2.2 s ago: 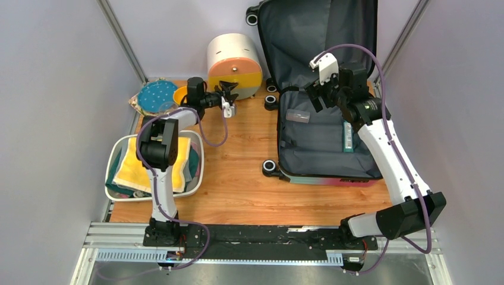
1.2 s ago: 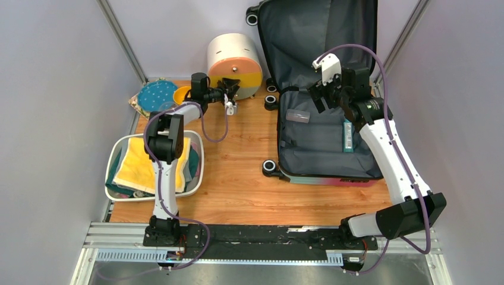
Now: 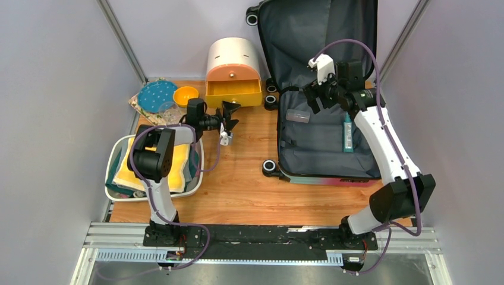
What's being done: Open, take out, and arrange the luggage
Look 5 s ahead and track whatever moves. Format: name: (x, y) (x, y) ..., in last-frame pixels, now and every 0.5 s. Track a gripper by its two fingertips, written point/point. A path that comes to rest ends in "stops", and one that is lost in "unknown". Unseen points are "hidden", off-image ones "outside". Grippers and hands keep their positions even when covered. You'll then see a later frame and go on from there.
small translucent pink box: (298, 116) (298, 116) (298, 116) hidden hidden hidden hidden (247, 83) hidden hidden hidden
robot's left gripper: (241, 107)/(239, 121) (234, 117)/(234, 136) (217, 124)/(224, 140) (215, 123)/(224, 136) (201, 113)/(213, 121) (193, 115)/(207, 122) (195, 119)/(208, 125) (213, 109)/(221, 111) (225, 93)/(231, 96) (226, 87)/(234, 90) (225, 95)/(235, 93)
robot's right gripper: (310, 103)/(328, 91) (302, 116)/(313, 104) (298, 121)/(305, 110) (298, 120)/(303, 111) (270, 80)/(275, 68) (246, 92)/(248, 81) (244, 93)/(247, 76) (256, 84)/(264, 64) (298, 91)/(311, 75) (306, 94)/(320, 78) (306, 97)/(321, 81)

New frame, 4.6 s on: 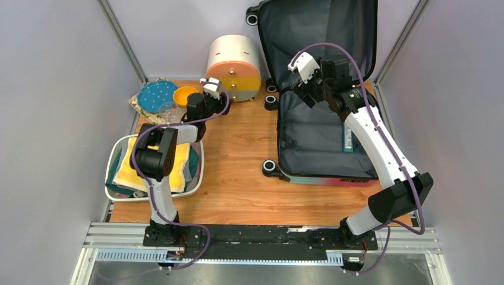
robot's left gripper: (224, 96)/(234, 99) (226, 94)/(235, 91) (228, 99)/(235, 95) (232, 99)/(238, 95) (234, 100)/(236, 98) (232, 115)/(234, 114) (228, 121)/(238, 113) (223, 124)/(235, 125) (215, 125)/(229, 130) stops
robot's right gripper: (306, 94)/(320, 78) (307, 97)/(322, 82) (312, 100)/(326, 85) (314, 104)/(328, 89) (313, 104)/(328, 89) (312, 104)/(327, 90) (330, 105)/(347, 98) (338, 146)/(350, 145) (338, 136)/(350, 135) (345, 133)/(357, 133) (343, 131)/(353, 132)

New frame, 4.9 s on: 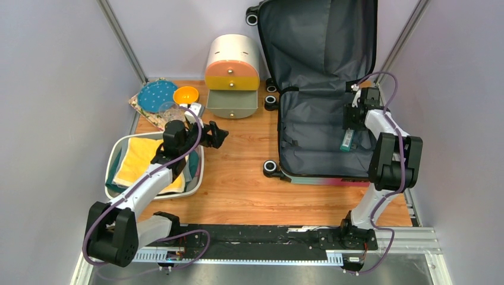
grey-green drawer: (232, 104) (232, 104) (232, 104) (232, 104) (232, 104) (232, 104) (232, 104) (233, 99) (234, 92) stops
teal tube with white label: (349, 133) (346, 133) (287, 89) (238, 89) (223, 97) (223, 98) (229, 98) hidden hidden hidden hidden
robot's left gripper: (213, 127)/(228, 132) (212, 128)/(227, 133) (191, 123)/(207, 124) (173, 128)/(190, 126) (173, 133)/(190, 131) (191, 122)/(203, 125) (213, 115)/(221, 119) (222, 100)/(230, 104) (227, 92)/(236, 97) (227, 100)/(239, 107) (211, 91)/(224, 94)
robot's right gripper: (344, 128)/(355, 129) (341, 135)/(346, 135) (295, 88)/(300, 84) (235, 90)/(237, 83) (234, 98)/(237, 88) (237, 89)/(244, 75) (296, 73)/(312, 62) (321, 86)/(338, 79) (324, 89)/(341, 82) (324, 86)/(342, 80) (329, 87)/(348, 83)

